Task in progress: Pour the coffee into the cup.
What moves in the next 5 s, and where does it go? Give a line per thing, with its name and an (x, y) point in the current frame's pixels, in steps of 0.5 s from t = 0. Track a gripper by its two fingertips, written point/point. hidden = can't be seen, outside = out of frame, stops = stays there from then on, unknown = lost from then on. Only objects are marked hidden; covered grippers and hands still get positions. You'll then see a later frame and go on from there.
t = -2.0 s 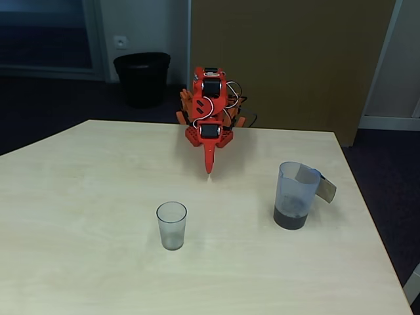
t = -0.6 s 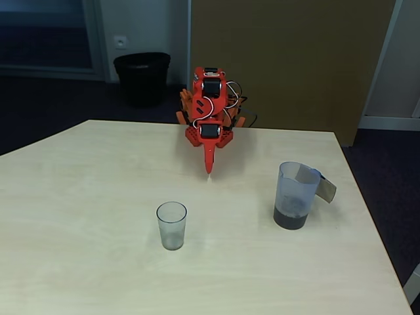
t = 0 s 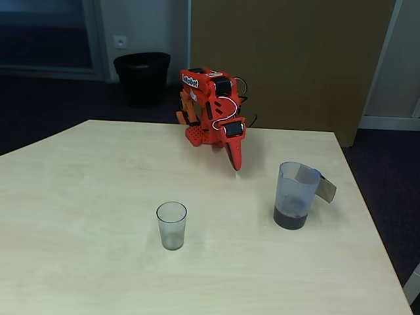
translucent blue pitcher with cardboard handle tab: (299, 194) (299, 194) (299, 194) (299, 194) (299, 194) (299, 194) (299, 194) (299, 194) (299, 196) (300, 200) (296, 203)
gripper: (236, 172)/(236, 172) (259, 166)/(258, 166) (269, 161)/(268, 161) (290, 156)/(287, 158) (305, 153)/(295, 161) (309, 157)/(298, 166) (315, 169)/(306, 177) (327, 176)/(318, 184) (334, 182)/(325, 190) (335, 186)/(327, 193) (330, 186)/(320, 194)

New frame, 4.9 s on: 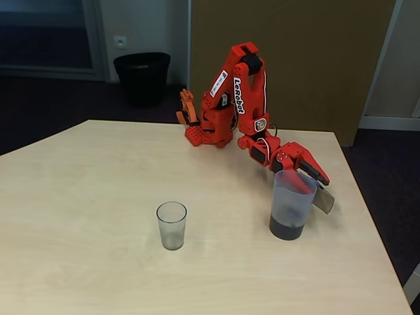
translucent blue pitcher with cardboard handle tab: (296, 203) (296, 205) (296, 206) (285, 206) (264, 207) (240, 208) (230, 210) (232, 199) (229, 198) (227, 196) (224, 195)
gripper: (331, 186)/(321, 193) (330, 189)/(323, 195) (325, 194)/(325, 195) (315, 197)/(314, 198) (298, 194)/(297, 195) (278, 198)/(278, 198) (269, 202)/(269, 202) (271, 191)/(271, 191) (263, 183)/(263, 183) (257, 177)/(257, 177) (250, 167)/(249, 167)

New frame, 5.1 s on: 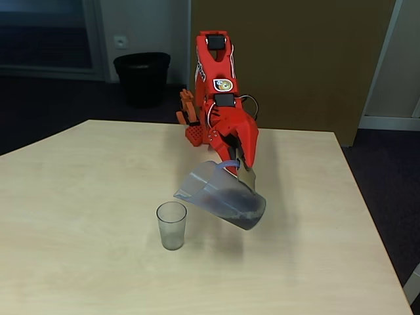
translucent blue pitcher with cardboard handle tab: (224, 194) (222, 194) (224, 192) (224, 189) (225, 187) (227, 185) (228, 183) stops
gripper: (248, 167)/(248, 167) (243, 166)/(243, 166) (243, 162)/(243, 162) (239, 157)/(239, 157) (234, 155)/(234, 156) (234, 152)/(234, 152) (234, 149)/(234, 150) (230, 150)/(230, 150) stops

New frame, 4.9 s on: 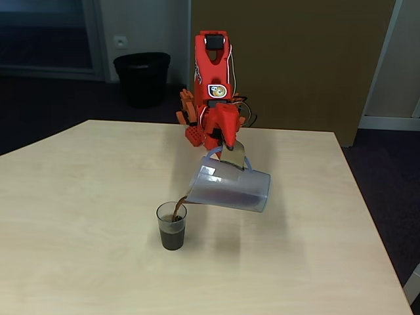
translucent blue pitcher with cardboard handle tab: (228, 180) (226, 182) (225, 195) (224, 207) (245, 219) (272, 231) (274, 231) (275, 234) (284, 251) (288, 258) (288, 264)
gripper: (230, 147)/(229, 148) (232, 150)/(231, 151) (240, 162)/(240, 163) (256, 193)/(255, 194) (283, 211)/(282, 211) (310, 231)/(310, 231) (310, 231)/(310, 231) (315, 219)/(314, 219) (322, 245)/(322, 245) (327, 255)/(326, 255) (331, 253)/(328, 253)

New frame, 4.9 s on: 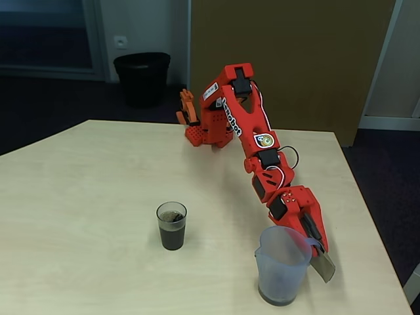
gripper: (330, 254)/(329, 254) (331, 251)/(323, 253) (327, 252)/(319, 254) (326, 243)/(318, 246) (319, 232)/(311, 235) (293, 205)/(293, 205) (242, 193)/(242, 193) (209, 186)/(209, 186) (209, 176)/(209, 176) stops

